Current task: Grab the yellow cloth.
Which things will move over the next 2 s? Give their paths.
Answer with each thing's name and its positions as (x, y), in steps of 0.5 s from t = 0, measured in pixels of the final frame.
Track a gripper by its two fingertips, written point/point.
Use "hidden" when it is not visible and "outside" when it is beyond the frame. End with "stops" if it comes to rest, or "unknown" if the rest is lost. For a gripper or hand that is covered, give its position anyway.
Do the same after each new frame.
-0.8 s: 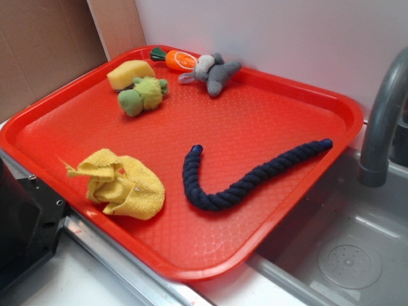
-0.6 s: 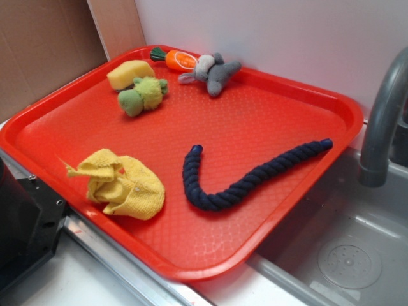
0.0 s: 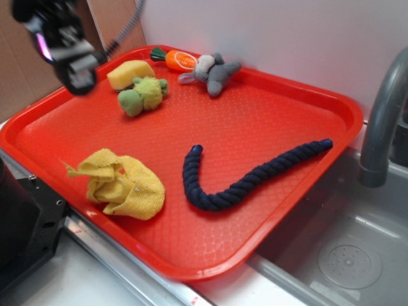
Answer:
yellow cloth: (121, 185) (121, 185) (105, 188) (109, 188) (112, 187)
robot's right gripper: (89, 91)/(109, 117) (138, 155)/(144, 192) (91, 184)/(110, 216) (106, 192)/(128, 219) (109, 190)/(119, 205)

